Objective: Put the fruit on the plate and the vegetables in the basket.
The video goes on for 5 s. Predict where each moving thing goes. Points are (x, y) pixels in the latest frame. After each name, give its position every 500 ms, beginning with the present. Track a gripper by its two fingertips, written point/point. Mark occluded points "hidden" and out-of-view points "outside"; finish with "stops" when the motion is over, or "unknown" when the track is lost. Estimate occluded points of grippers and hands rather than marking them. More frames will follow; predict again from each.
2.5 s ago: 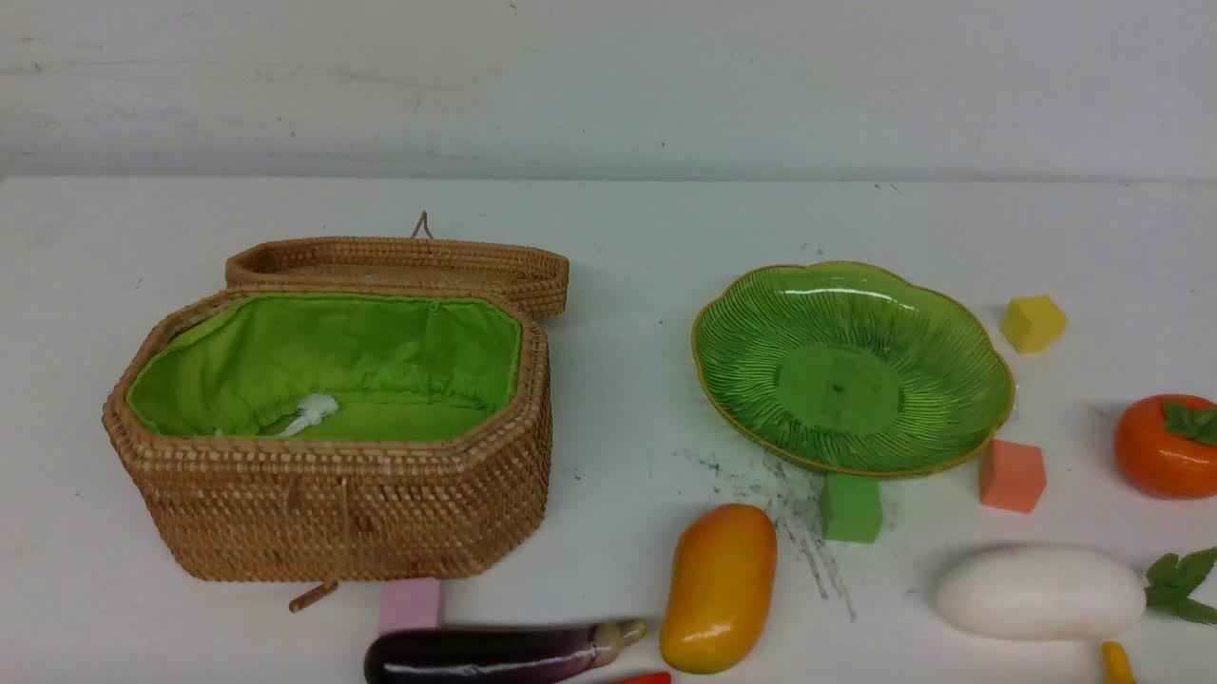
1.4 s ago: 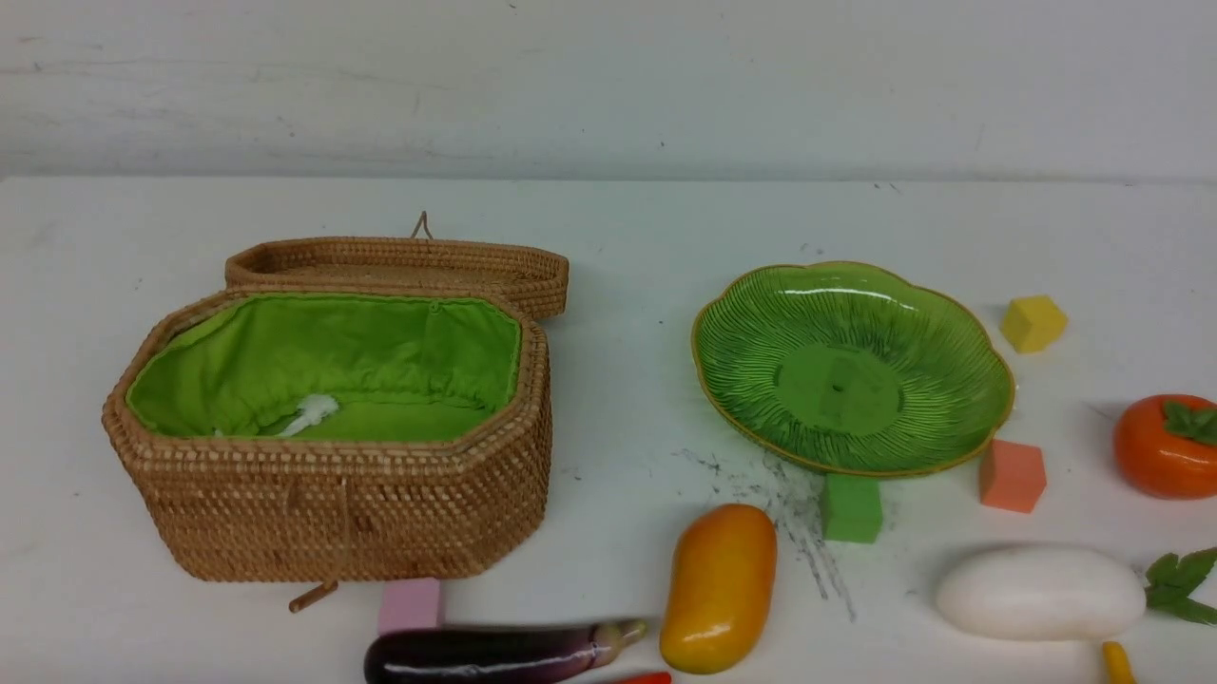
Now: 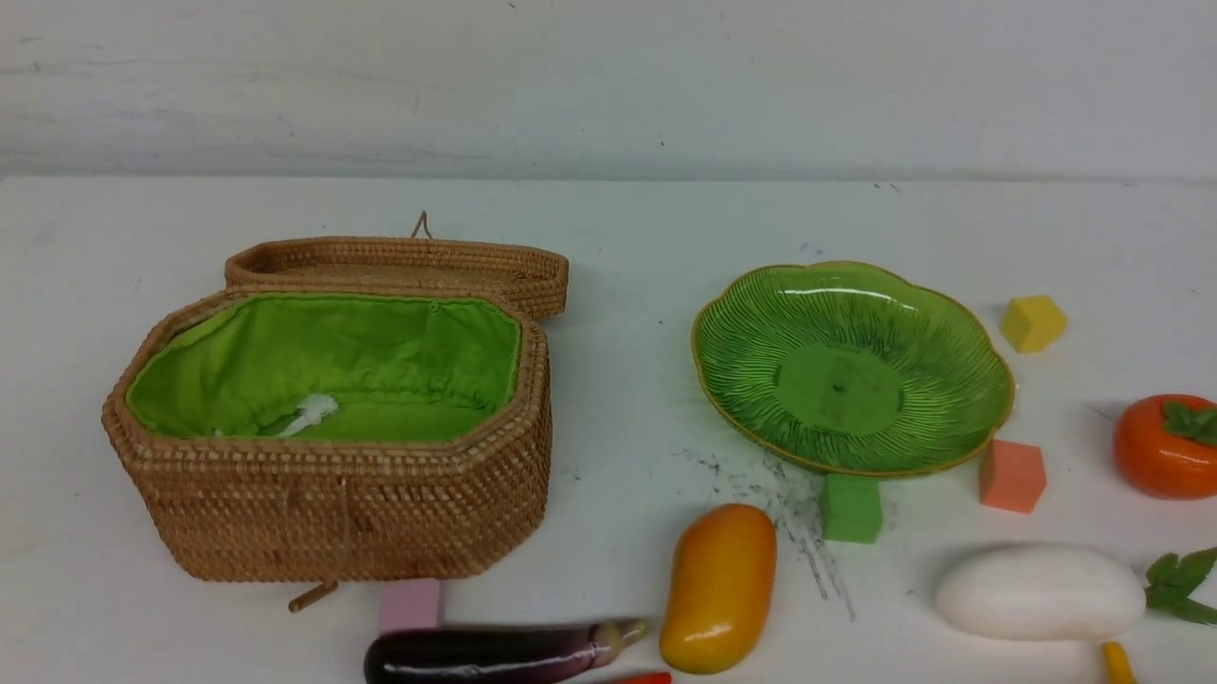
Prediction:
red-orange carrot with green leaves: (571, 682) (571, 682) (571, 682) (571, 682) hidden hidden hidden (398, 499) (258, 255) (327, 343) (356, 424)
robot's left gripper: outside (266, 663)/(313, 666) outside outside outside outside outside (361, 592)/(406, 661) (228, 222)/(249, 289) (288, 261)/(318, 357) (460, 338)/(477, 462)

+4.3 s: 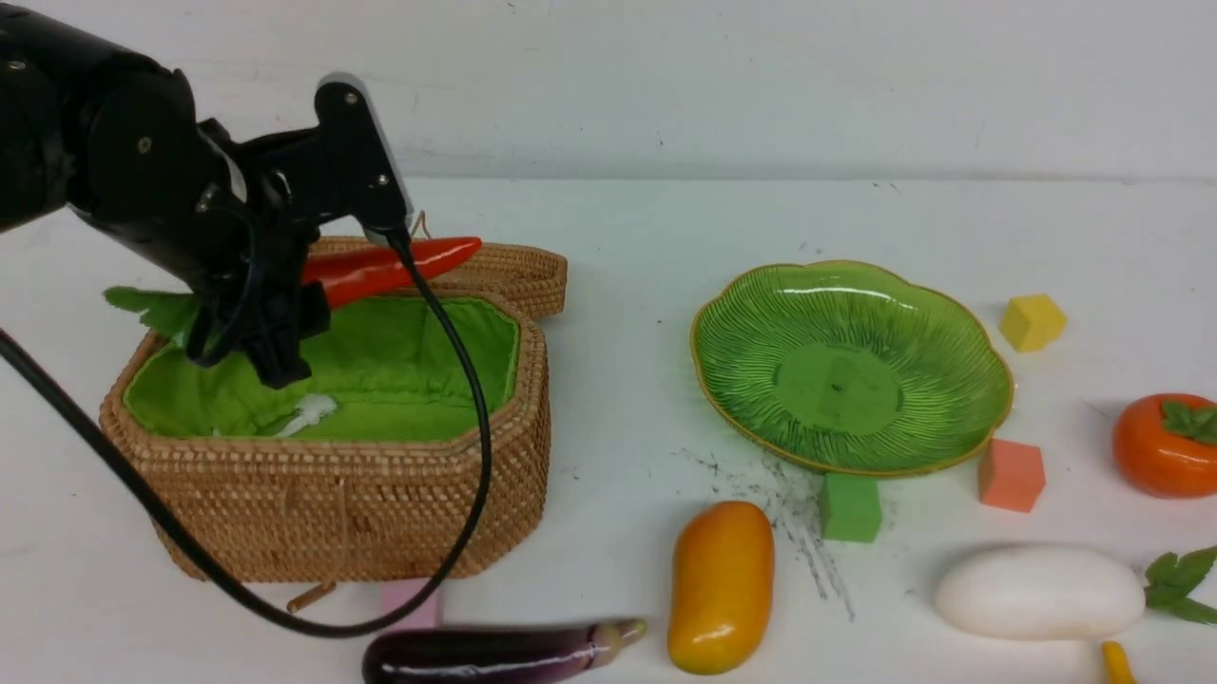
red-orange carrot with green leaves: (308, 289) (356, 424) (356, 424) (356, 424) (356, 424) hidden hidden (356, 424) stops
purple eggplant: (498, 655) (498, 655) (498, 655) (498, 655) (498, 657) (481, 635) (396, 483) (312, 332) (337, 337) (373, 417) hidden
robot's left gripper: (297, 266)/(317, 328) (309, 248)/(340, 358) (467, 535)/(486, 646) (522, 561)/(546, 654) (522, 634)/outside (521, 679)/outside (497, 627)/(510, 682) (312, 257)/(321, 327) (394, 323)/(408, 375) (394, 318)/(432, 407) (433, 175)/(513, 229)

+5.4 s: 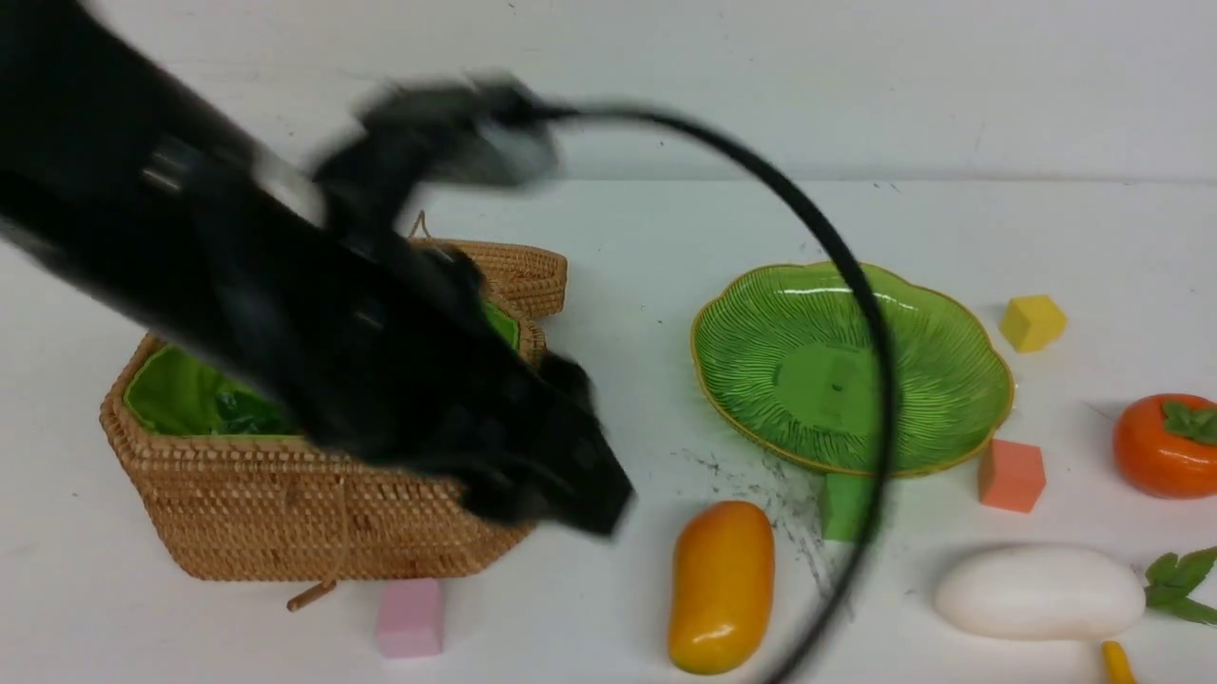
robot's left gripper: (520, 471)/(604, 510) outside outside outside outside outside outside outside outside outside outside

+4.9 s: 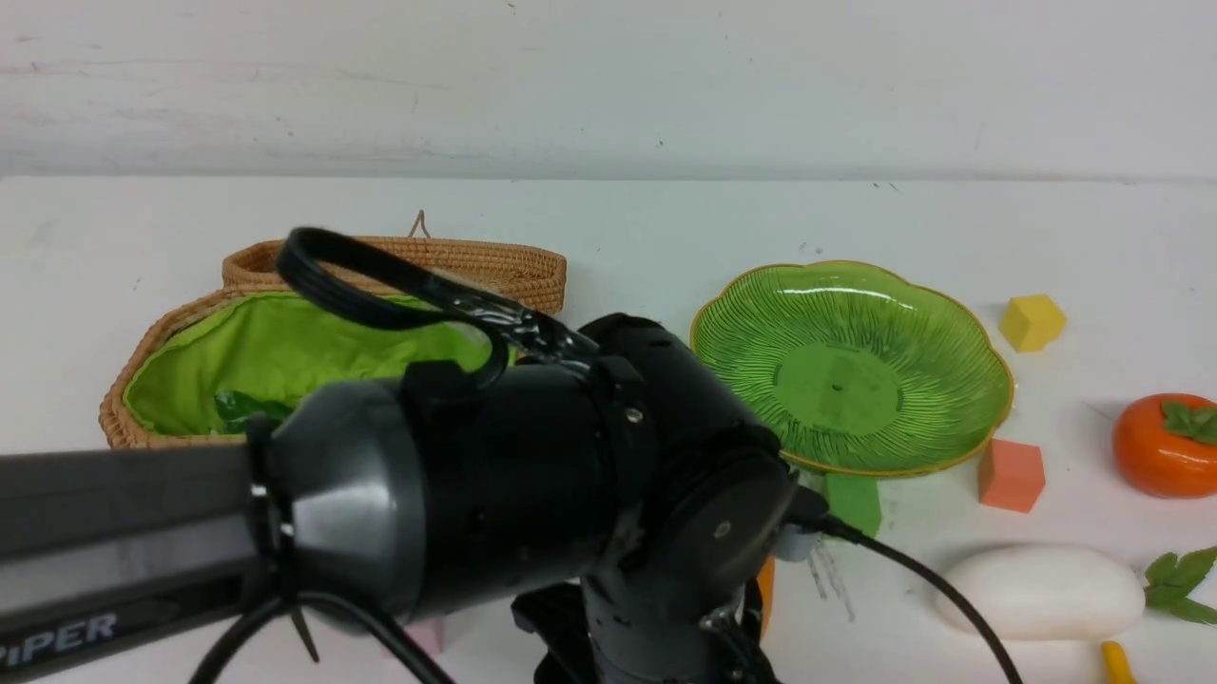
dark purple round fruit: hidden (762, 487) (785, 341) (805, 352) (879, 314) (861, 329) stops
robot's left gripper: outside (732, 384)/(836, 416) (759, 345)/(838, 358) (749, 367)/(834, 378) (741, 355)/(826, 371) (569, 44)/(587, 49) (156, 300)/(156, 300) outside outside outside outside

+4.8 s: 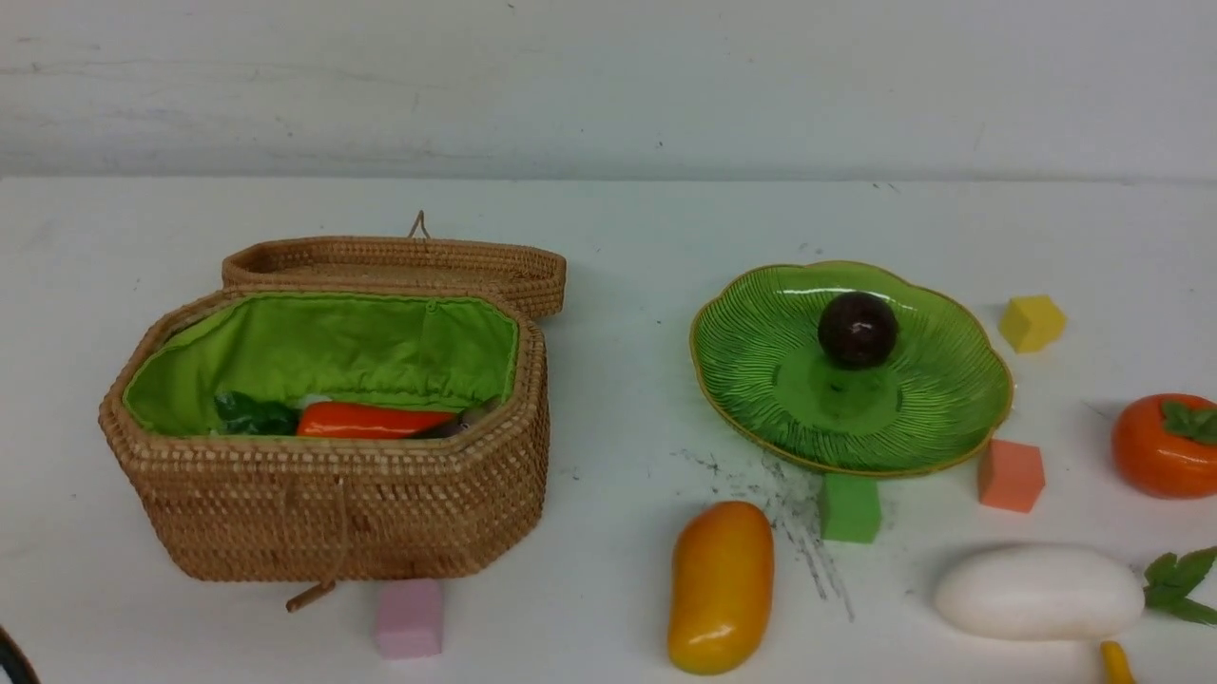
robot's right gripper: outside outside outside outside outside outside outside outside (958, 530)/(1021, 518) (690, 570)/(797, 562) (689, 629)/(776, 629)

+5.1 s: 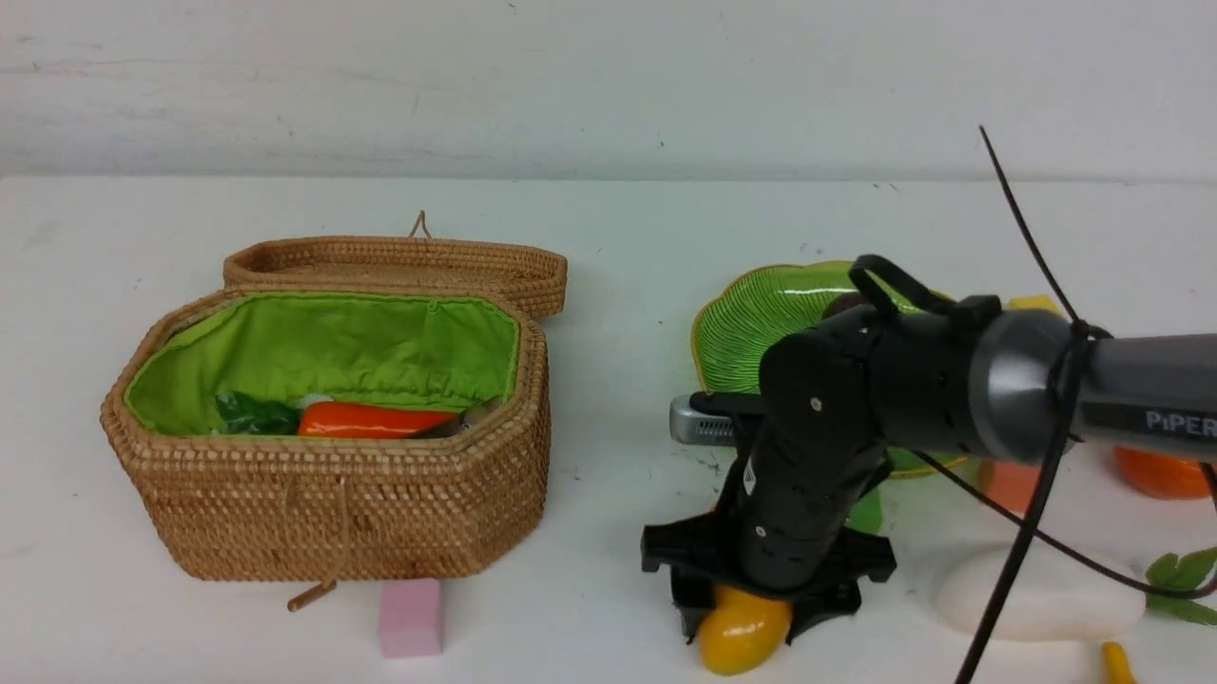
yellow-orange mango: (749, 587) (797, 432) (795, 390) (782, 377) (774, 369) stops
orange persimmon: (1173, 447) (1173, 447) (1173, 447) (1173, 447) (1173, 447) (1173, 447) (1169, 444) (1158, 436) (1130, 423) (955, 355) (918, 359)
robot's right gripper: (687, 629)/(775, 629) (710, 492)/(798, 500) (796, 378)/(868, 367) (745, 378)/(811, 372) (760, 376)/(840, 374) (1125, 265)/outside outside (1151, 431)/(1204, 483) (1168, 395)/outside (908, 344)/(962, 375) (907, 356)/(962, 381)

